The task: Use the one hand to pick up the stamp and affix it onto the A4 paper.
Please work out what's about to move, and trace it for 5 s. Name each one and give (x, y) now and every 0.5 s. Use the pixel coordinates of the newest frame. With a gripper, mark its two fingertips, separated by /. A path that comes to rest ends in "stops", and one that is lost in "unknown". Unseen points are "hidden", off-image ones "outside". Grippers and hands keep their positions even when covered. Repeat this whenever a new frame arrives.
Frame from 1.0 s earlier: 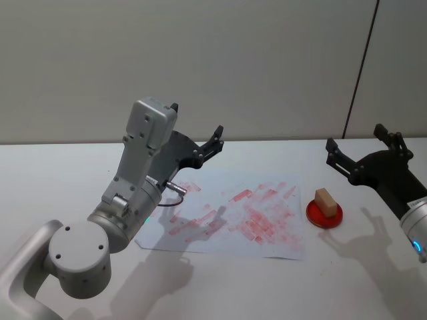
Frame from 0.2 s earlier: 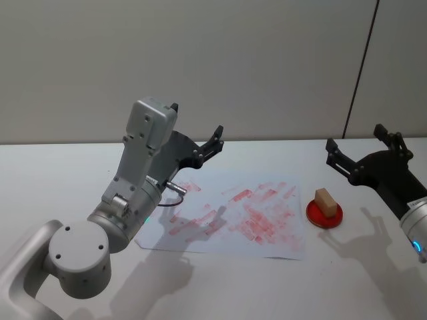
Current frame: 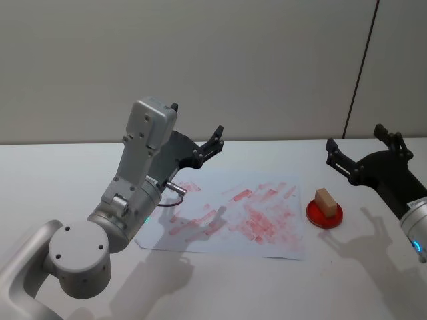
wooden stamp: (326, 203) (326, 203) (326, 203) (326, 203) (326, 203) (326, 202) (325, 201) (325, 199) (314, 183) (282, 169) (266, 184)
robot's right gripper: (331, 143)/(376, 129) (333, 145)/(378, 131) (335, 166)/(378, 154) (314, 183)/(354, 169) (309, 200)/(348, 185) (308, 206)/(345, 191) (314, 205)/(337, 195) (322, 203)/(330, 199) (316, 185)/(325, 181) (281, 170)/(290, 166) (257, 197)/(265, 193)

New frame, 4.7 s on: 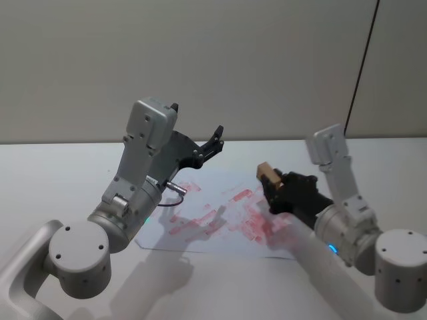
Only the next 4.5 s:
wooden stamp: (269, 176) (263, 189) (258, 203) (264, 196) (296, 178) (330, 189) (333, 196) (329, 204) stops
robot's right gripper: (266, 178)/(274, 174) (256, 209)/(264, 205) (254, 218)/(262, 214) (254, 194)/(262, 191) (294, 175)/(302, 172) (328, 191)/(337, 188) (330, 197)/(339, 194) (326, 201)/(337, 197) (316, 205)/(344, 194) (312, 207)/(349, 192)

